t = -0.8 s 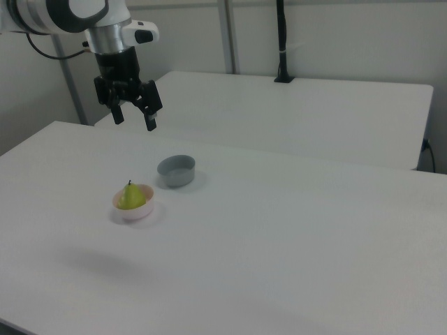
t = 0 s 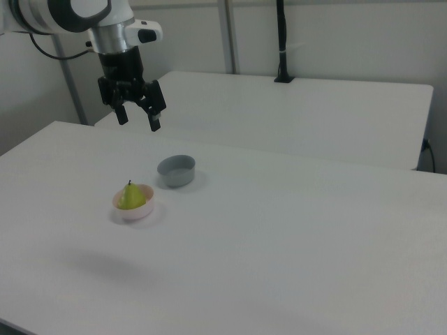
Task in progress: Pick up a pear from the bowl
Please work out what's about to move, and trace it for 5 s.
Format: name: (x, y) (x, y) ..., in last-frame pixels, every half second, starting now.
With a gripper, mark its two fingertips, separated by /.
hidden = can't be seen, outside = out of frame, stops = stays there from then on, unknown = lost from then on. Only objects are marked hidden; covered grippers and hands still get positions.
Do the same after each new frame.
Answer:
green pear: (131, 199) (131, 199) (131, 199) (131, 199) (131, 199) (131, 199) (131, 199) (131, 199) (131, 199) (130, 196) (128, 186)
gripper: (156, 130)/(126, 124) (146, 127)/(116, 123) (133, 129)/(102, 126) (129, 138)/(99, 137) (134, 161)/(105, 159) (141, 181)/(112, 179) (140, 192)/(112, 191) (143, 198)/(117, 197) (144, 201)/(119, 200) stops

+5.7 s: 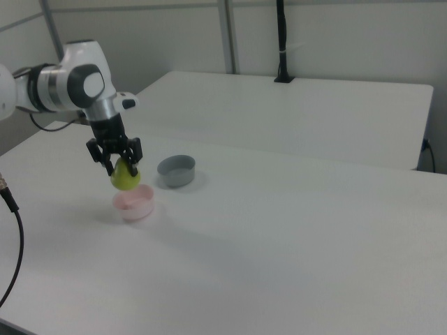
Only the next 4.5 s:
green pear: (125, 174) (146, 177) (166, 179) (187, 182) (193, 194) (198, 206) (202, 215) stops
gripper: (135, 177)/(114, 177) (138, 164)/(117, 163) (178, 173)/(157, 171) (197, 183)/(175, 181) (208, 205)/(187, 203) (210, 213)/(190, 211) (213, 213)/(188, 210) (210, 190)/(182, 188) (170, 154)/(141, 152) (148, 132)/(118, 130)

